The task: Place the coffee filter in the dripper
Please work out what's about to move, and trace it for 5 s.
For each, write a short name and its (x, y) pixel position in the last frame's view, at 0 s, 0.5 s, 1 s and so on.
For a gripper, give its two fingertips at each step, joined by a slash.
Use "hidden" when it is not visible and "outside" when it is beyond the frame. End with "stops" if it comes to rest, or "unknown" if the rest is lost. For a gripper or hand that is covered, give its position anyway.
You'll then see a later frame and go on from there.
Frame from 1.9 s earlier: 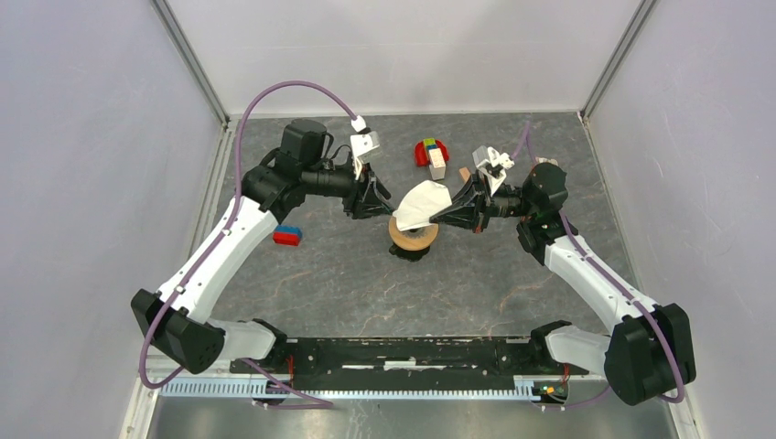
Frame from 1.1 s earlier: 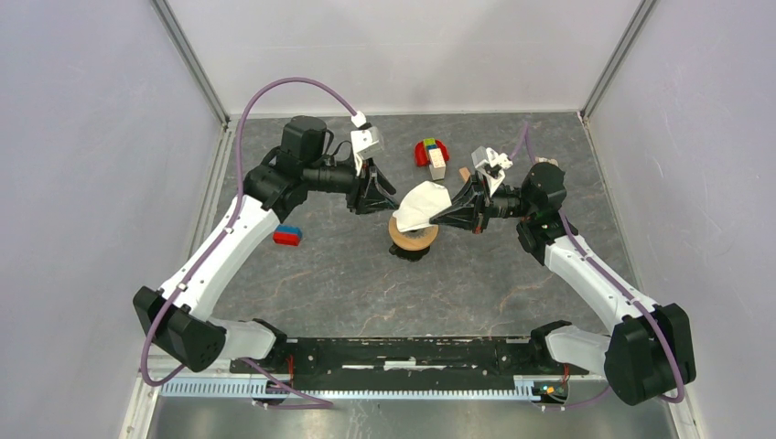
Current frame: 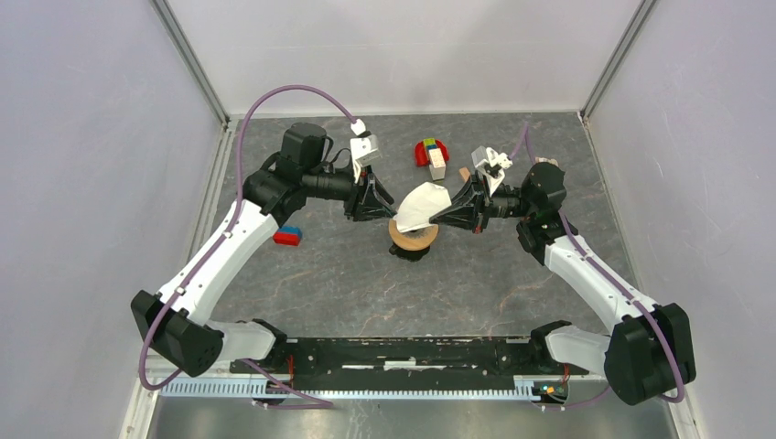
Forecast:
white paper coffee filter: (422, 206) (422, 207) (422, 206) (423, 201) (423, 201) (422, 203) (422, 203) (422, 201) (405, 183) (405, 177) (410, 182)
robot's left gripper: (394, 202)/(397, 213) (395, 203)/(397, 215) (396, 207)/(398, 218) (399, 201)/(401, 212) (398, 197)/(401, 208) (400, 194)/(403, 204) (406, 201)/(407, 211) (421, 210)/(421, 210) (402, 189)/(402, 189) (396, 182)/(396, 182) (401, 181)/(401, 181)
robot's right gripper: (430, 218)/(430, 218) (429, 217)/(429, 217) (429, 217)/(429, 217) (429, 217)/(429, 217) (429, 217)/(429, 217) (429, 218)/(429, 218) (429, 217)/(429, 217) (429, 217)/(429, 217) (428, 193)/(441, 164) (425, 159)/(446, 141) (417, 166)/(436, 150)

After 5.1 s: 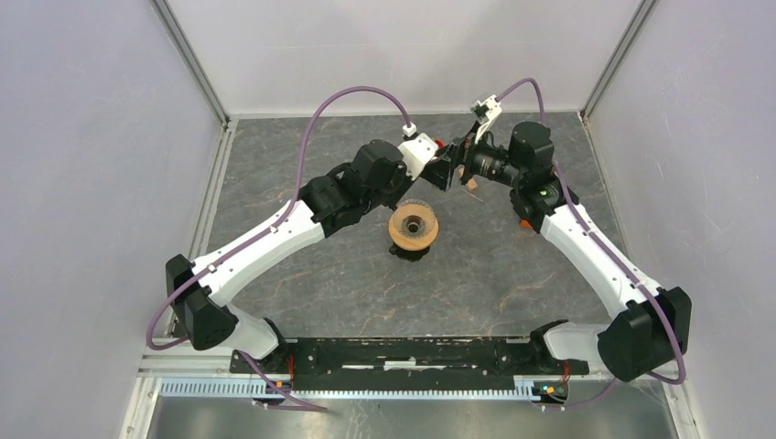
white paper coffee filter: (411, 183) (410, 187) (411, 188) (414, 188) (417, 192) (417, 195) (418, 198) (420, 199) (420, 198) stops
robot's left gripper: (402, 181)/(402, 181) (403, 180)/(403, 180) (402, 179)/(402, 179) (404, 186)/(404, 186) (408, 188)/(408, 188) (408, 197)/(408, 197) (409, 199)/(409, 199) (411, 200)/(411, 200) (410, 200)/(410, 200) (407, 192)/(408, 194) (416, 193)/(416, 193)
robot's right gripper: (416, 169)/(435, 153) (414, 174)/(434, 160) (419, 174)/(442, 161) (424, 168)/(448, 154) (427, 167)/(447, 154) (428, 171)/(439, 160) (429, 172)/(438, 162) (427, 174)/(433, 165) (431, 170)/(431, 169) (435, 171)/(435, 171) (436, 173)/(436, 173)

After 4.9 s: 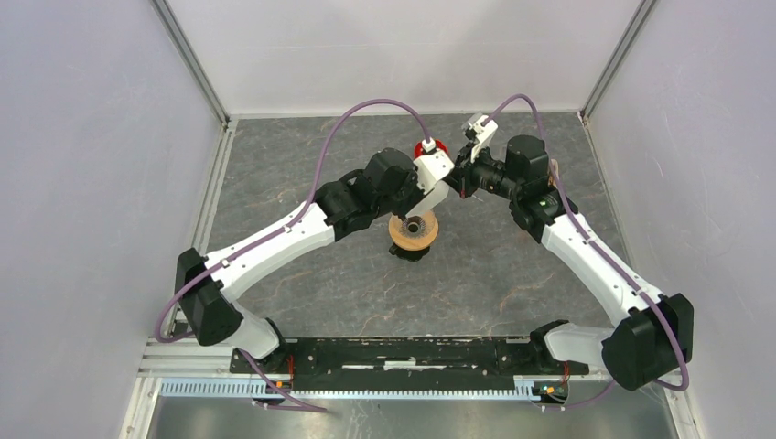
white paper coffee filter: (426, 196) (426, 201) (426, 204) (431, 200) (443, 188) (451, 177) stops
robot's left gripper: (416, 193)/(416, 193) (418, 197)/(418, 197) (420, 204)/(420, 204) (415, 196)/(421, 206) (402, 172)/(428, 190) (415, 184)/(438, 192) (425, 188)/(439, 190) (426, 190)/(436, 189) (431, 190)/(433, 190) (430, 189)/(430, 189) (422, 185)/(434, 185)
robot's right gripper: (436, 172)/(436, 172) (434, 178)/(440, 170) (436, 184)/(440, 177) (438, 181)/(438, 181) (453, 158)/(453, 158) (459, 153)/(459, 153) (460, 153)/(460, 153) (464, 153)/(464, 153) (462, 157)/(462, 157) stops

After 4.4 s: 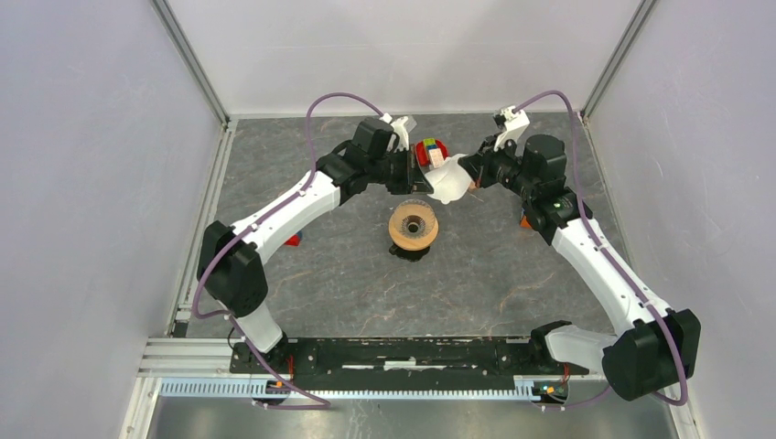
robot's left gripper: (432, 190)/(432, 190) (424, 185)/(432, 185) (420, 182)/(437, 182) (416, 178)/(438, 180) (426, 182)/(447, 184) (434, 185)/(444, 186) (439, 185)/(439, 185) (429, 182)/(442, 184) (431, 183)/(441, 185) (437, 181)/(437, 181) (426, 178)/(440, 183)

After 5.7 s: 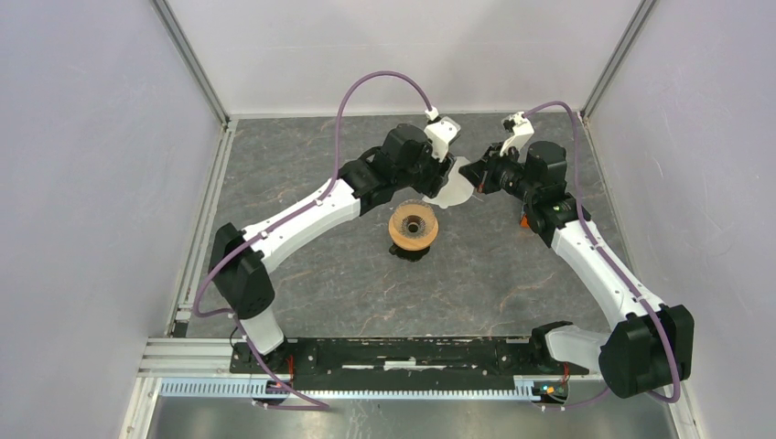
robot's left gripper: (431, 168)/(446, 179) (431, 167)/(437, 173) (431, 168)/(438, 176) (430, 167)/(441, 178) (419, 179)/(447, 195) (424, 187)/(442, 192) (433, 191)/(449, 191) (438, 197)/(453, 193) (439, 188)/(448, 186) (443, 186)/(444, 186) (437, 184)/(437, 184)

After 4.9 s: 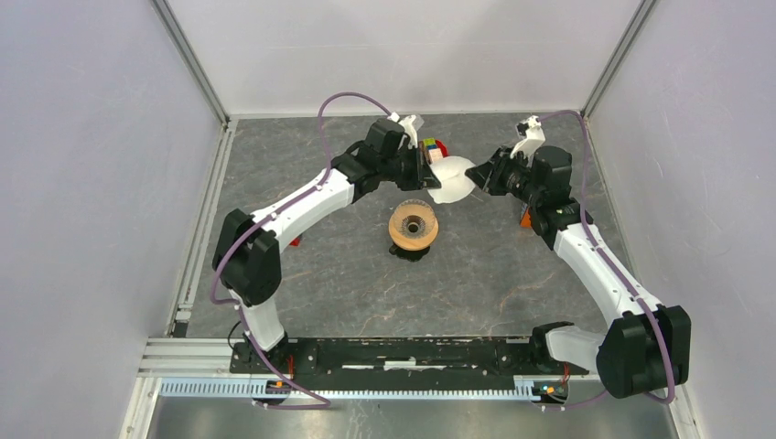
white paper coffee filter: (451, 179) (437, 182) (414, 209) (410, 224) stops
robot's left gripper: (440, 185)/(440, 185) (427, 183)/(427, 183) (399, 206)/(399, 206) (396, 222)/(396, 222) (400, 215)/(402, 216) (394, 214)/(402, 218) (390, 205)/(404, 213) (390, 206)/(398, 211) (388, 213)/(393, 216) (392, 209)/(397, 213) (392, 204)/(403, 212)
robot's right gripper: (468, 170)/(472, 171) (449, 167)/(471, 155) (449, 179)/(471, 158) (449, 192)/(469, 173) (439, 206)/(454, 184) (434, 210)/(446, 194) (433, 210)/(443, 198) (434, 208)/(438, 204) (434, 208)/(436, 205) (434, 209)/(436, 206) (428, 201)/(434, 194)

